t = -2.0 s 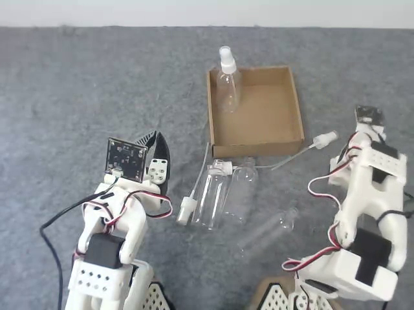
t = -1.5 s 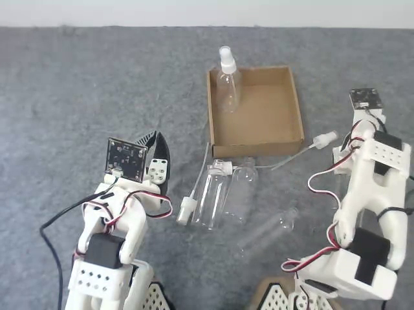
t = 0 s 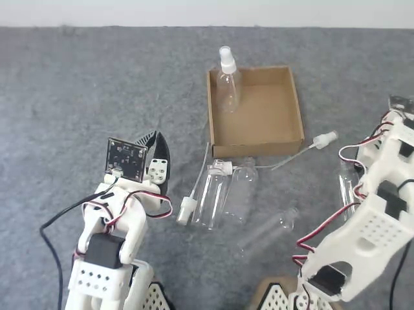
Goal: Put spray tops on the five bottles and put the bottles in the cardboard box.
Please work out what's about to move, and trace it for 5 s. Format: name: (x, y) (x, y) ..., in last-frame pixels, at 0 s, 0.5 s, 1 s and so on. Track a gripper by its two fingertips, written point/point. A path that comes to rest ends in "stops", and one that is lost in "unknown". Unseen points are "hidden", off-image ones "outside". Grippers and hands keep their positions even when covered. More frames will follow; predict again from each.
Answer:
white spray top: hidden (370, 155) (272, 134) (197, 149) (183, 160) (185, 170) (187, 180) stops
left gripper: (156, 131)/(159, 132) (156, 131)/(159, 132) (146, 129)/(151, 129) (115, 119)/(119, 120) (109, 118)/(113, 118) (109, 118)/(113, 118) (109, 118)/(113, 118) (116, 119)/(120, 120) stops
right gripper: (368, 170)/(378, 173) (369, 142)/(381, 145) (265, 122)/(278, 120) (190, 138)/(203, 136) (185, 136)/(200, 135) (198, 130)/(215, 129) (210, 124)/(230, 123) (300, 127)/(321, 130) (326, 129)/(345, 138) (319, 132)/(335, 143) (319, 136)/(332, 145)

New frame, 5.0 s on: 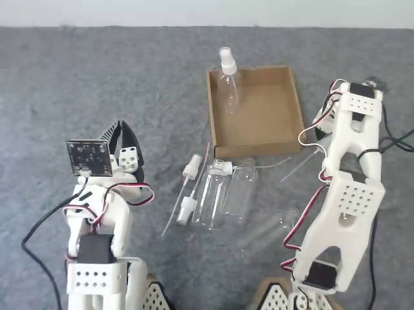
white spray top: (318, 150) (316, 147) (323, 132) (294, 117) (230, 134) (183, 150) (175, 152) (167, 155) stops
left gripper: (119, 120)/(123, 121) (119, 120)/(123, 121) (119, 120)/(123, 121) (119, 120)/(123, 121) (119, 120)/(123, 120) (119, 119)/(123, 120) (119, 119)/(123, 119) (118, 118)/(122, 119) (122, 120)/(125, 120) (125, 122)/(129, 122) (129, 124)/(133, 124)
right gripper: (319, 136)/(332, 145) (320, 132)/(331, 141) (325, 118)/(336, 126) (293, 102)/(306, 107) (225, 121)/(238, 123) (183, 135)/(197, 134) (196, 129)/(211, 125) (208, 123)/(224, 117) (247, 140)/(265, 135) (294, 164)/(313, 161) (340, 187)/(361, 186)

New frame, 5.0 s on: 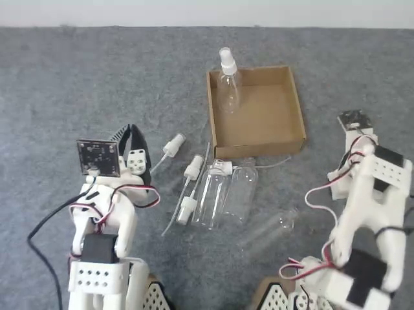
clear plastic bottle: hidden (353, 193) (353, 193) (353, 193) (353, 193) (353, 193) hidden hidden hidden hidden (341, 161)
left gripper: (129, 124)/(133, 124) (129, 125)/(136, 125) (147, 133)/(160, 136) (159, 138)/(175, 144) (160, 139)/(174, 146) (162, 141)/(172, 147) (149, 168)/(160, 173) (141, 184)/(152, 189) stops
right gripper: (340, 187)/(361, 186) (342, 202)/(366, 196) (343, 209)/(368, 201) (343, 210)/(369, 201) (343, 210)/(369, 201) (343, 210)/(369, 201) (345, 205)/(370, 198) (341, 189)/(365, 183) (334, 193)/(360, 188) (338, 191)/(363, 187) (327, 151)/(352, 146)

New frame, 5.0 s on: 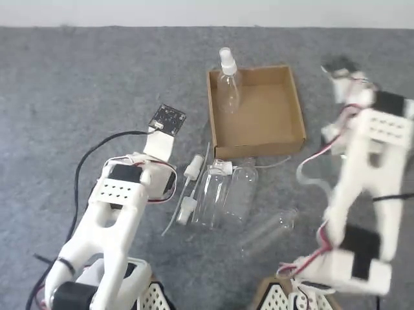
white spray top: (188, 180) (188, 180) (188, 180) (182, 175) (178, 171) stops
white spray top: hidden hidden (92, 112) (102, 97) (121, 97) (144, 110) (157, 125) (166, 146) (170, 163) (172, 164) (174, 165)
white spray top: (191, 198) (191, 198) (191, 198) (176, 194) (167, 191) stops
clear plastic bottle: (341, 161) (223, 173) (202, 190) (189, 195) (183, 196) (182, 196) (183, 189) (183, 185) stops
clear plastic bottle: (212, 196) (212, 196) hidden (193, 192) (191, 192) (189, 191) stops
left gripper: (142, 185)/(153, 189) (113, 132)/(125, 134) (86, 98)/(104, 97) (86, 74)/(106, 70) (104, 74)/(123, 70) (131, 89)/(147, 85) (146, 104)/(163, 103) (146, 107)/(168, 107) (135, 109)/(161, 109) (135, 126)/(161, 126) (136, 128)/(160, 129)
right gripper: (327, 151)/(352, 146) (208, 170)/(229, 155) (178, 191)/(201, 172) (163, 196)/(187, 175) (159, 196)/(183, 174) (158, 196)/(182, 173) (163, 189)/(188, 166) (166, 185)/(191, 161) stops

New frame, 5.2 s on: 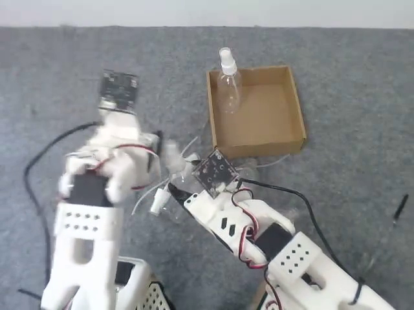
white spray top: (177, 170) (168, 161) stops
white spray top: (175, 165) (178, 170) (178, 170) (177, 169) (188, 160) (188, 126) (188, 92) (207, 89) (226, 87) (284, 52) (286, 48)
white spray top: (165, 190) (144, 182) stops
clear plastic bottle: (184, 184) (184, 185) (184, 185) (184, 186) (194, 176) (195, 150) (197, 124) (214, 120) (232, 116) (281, 79) (283, 72)
clear plastic bottle: (187, 191) (179, 187) stops
left gripper: (136, 129)/(160, 130) (124, 108)/(151, 110) (145, 119)/(171, 127) (159, 137)/(179, 138) (116, 110)/(142, 113) (141, 130)/(171, 138) (166, 150)/(201, 163) (166, 150)/(201, 163) (166, 150)/(201, 163) (148, 142)/(160, 145) (144, 139)/(148, 141)
right gripper: (168, 183)/(193, 161) (167, 184)/(192, 161) (167, 184)/(192, 161) (171, 191)/(197, 168) (178, 174)/(202, 154) (179, 144)/(205, 127) (179, 114)/(208, 100) (198, 110)/(227, 98) (216, 105)/(246, 95) (265, 67)/(295, 64) (268, 57)/(295, 56)

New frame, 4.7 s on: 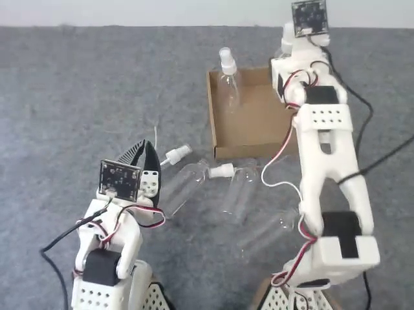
white spray top: (289, 48) (284, 48) (280, 57) (280, 57) (280, 57) (283, 58) (283, 59) (282, 59) (281, 59) hidden (280, 59)
clear plastic bottle: (285, 73) (281, 71) (278, 79) stops
right gripper: (270, 61)/(298, 59) (266, 54)/(293, 53) (263, 65)/(290, 64) (263, 65)/(290, 64) (263, 65)/(290, 64) (266, 65)/(292, 64) (266, 64)/(293, 63) (265, 64)/(293, 63) (263, 64)/(293, 62) (268, 51)/(298, 49) (281, 68)/(308, 65)

